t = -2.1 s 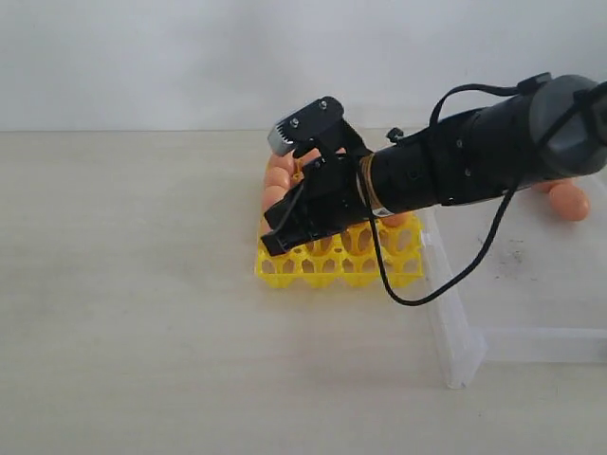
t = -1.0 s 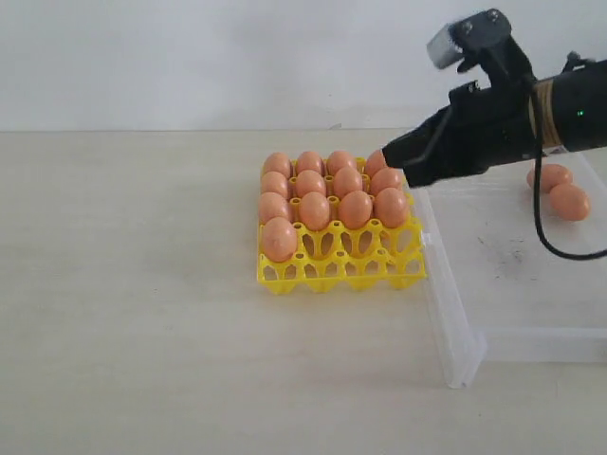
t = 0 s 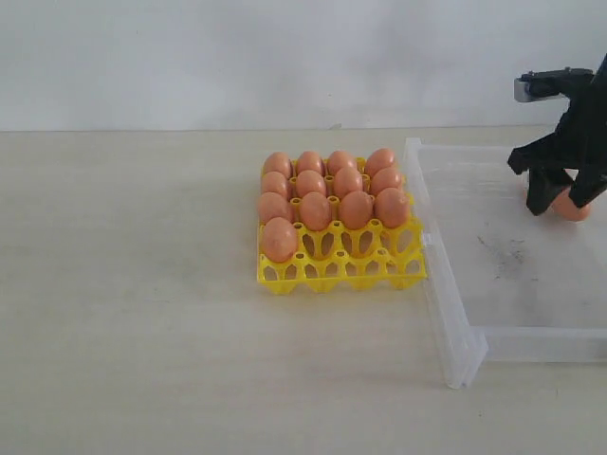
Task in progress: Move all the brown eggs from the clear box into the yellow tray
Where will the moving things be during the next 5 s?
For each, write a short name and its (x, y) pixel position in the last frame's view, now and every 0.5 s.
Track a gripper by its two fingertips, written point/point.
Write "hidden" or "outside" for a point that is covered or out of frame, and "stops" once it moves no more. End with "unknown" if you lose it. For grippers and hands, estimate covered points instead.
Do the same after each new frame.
brown egg: (569, 202) (569, 202) (574, 204) (561, 198) (535, 187) (523, 183) (499, 137) (432, 145) (346, 209) (316, 230) (321, 230)
clear plastic box: (521, 255) (521, 255) (525, 254) (526, 250) (524, 244) stops
robot's right gripper: (533, 210)/(571, 204) (535, 188)/(575, 178) (557, 206)/(598, 197) (563, 211)/(596, 204) (489, 174)/(517, 177) (521, 190)/(553, 187) (487, 140)/(517, 120) (303, 173)/(321, 154) (299, 246)/(311, 222) (311, 250)/(325, 227) (311, 252)/(330, 224)

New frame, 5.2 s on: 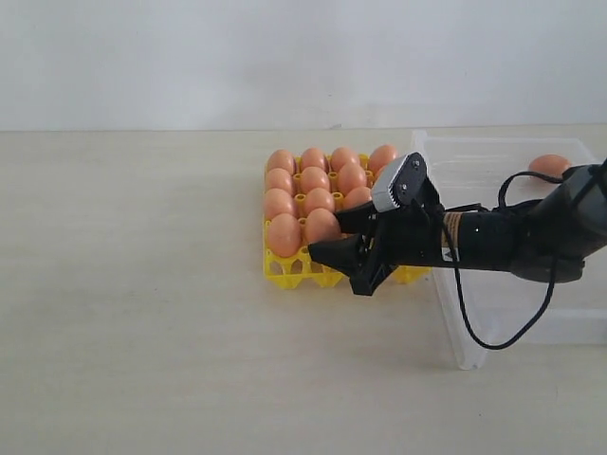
brown egg: (550, 169) hidden hidden (550, 169) (550, 169) (550, 169) (558, 177) (564, 182) stops
robot's right gripper: (311, 250)/(331, 221) (317, 183)/(343, 155) (504, 158)/(520, 144) (560, 110)/(563, 101) (590, 134)/(590, 134) (544, 139)/(544, 138) (540, 164)/(541, 164) (526, 146)/(570, 145) (540, 162)/(577, 146) (534, 166)/(571, 162) (538, 180)/(578, 183)

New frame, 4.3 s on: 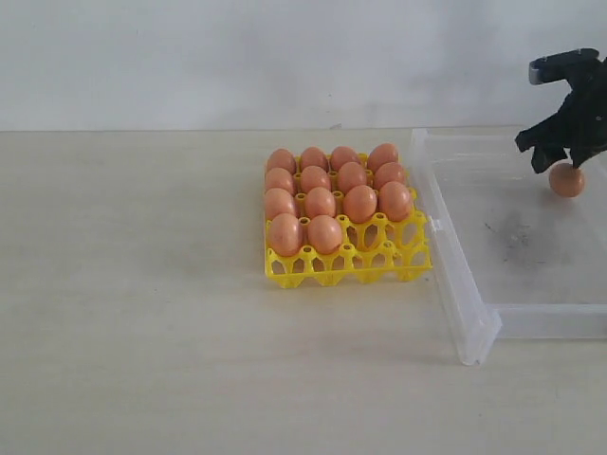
brown egg: (324, 234) (324, 234) (324, 234) (324, 234) (324, 234) (324, 234) (324, 234) (315, 234) stops
brown egg: (566, 180) (564, 182) (562, 184) (563, 185) (515, 162) (440, 152) (367, 185) (335, 225) (344, 229) (351, 232) (352, 232)
robot's right gripper: (537, 166)/(573, 158) (543, 175)/(582, 174) (535, 179)/(573, 183) (538, 185)/(570, 180) (487, 154)/(516, 155) (417, 140)/(433, 134) (345, 186)/(355, 175) (316, 233)/(321, 215) (331, 247)/(337, 226) (331, 245)/(339, 226) (337, 242)/(347, 219)

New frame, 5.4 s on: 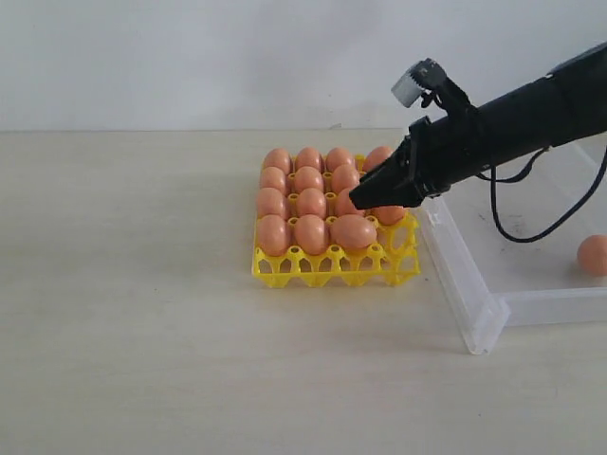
robot's right gripper: (351, 199)/(361, 187) (360, 237)/(360, 237) (373, 231)/(373, 230) (540, 220)/(551, 218) (580, 223)/outside (588, 238)/outside (576, 232)/outside (587, 265)/outside (585, 241)/outside (592, 250)/outside (589, 250)/outside

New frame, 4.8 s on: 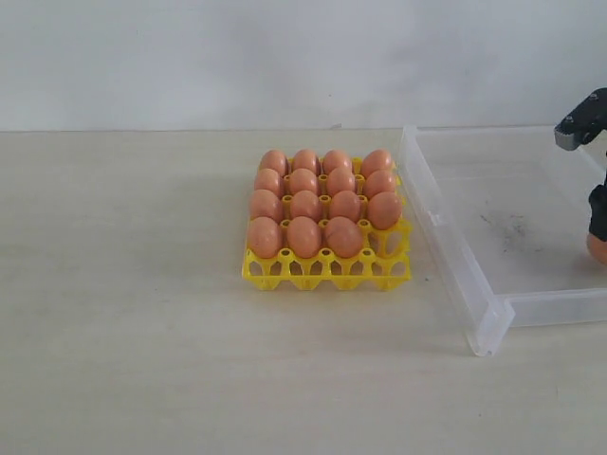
brown egg: (602, 246) (601, 254) (592, 220) (515, 172) (419, 181) (386, 218) (384, 233) stops
robot's right gripper: (599, 233)/outside (584, 258)/outside (542, 196)/(575, 200) (504, 119)/(537, 123) (367, 180)/(391, 170) (360, 212)/(382, 197) (360, 237)/(380, 218) (358, 244)/(385, 217) (354, 174)/(386, 143) outside outside

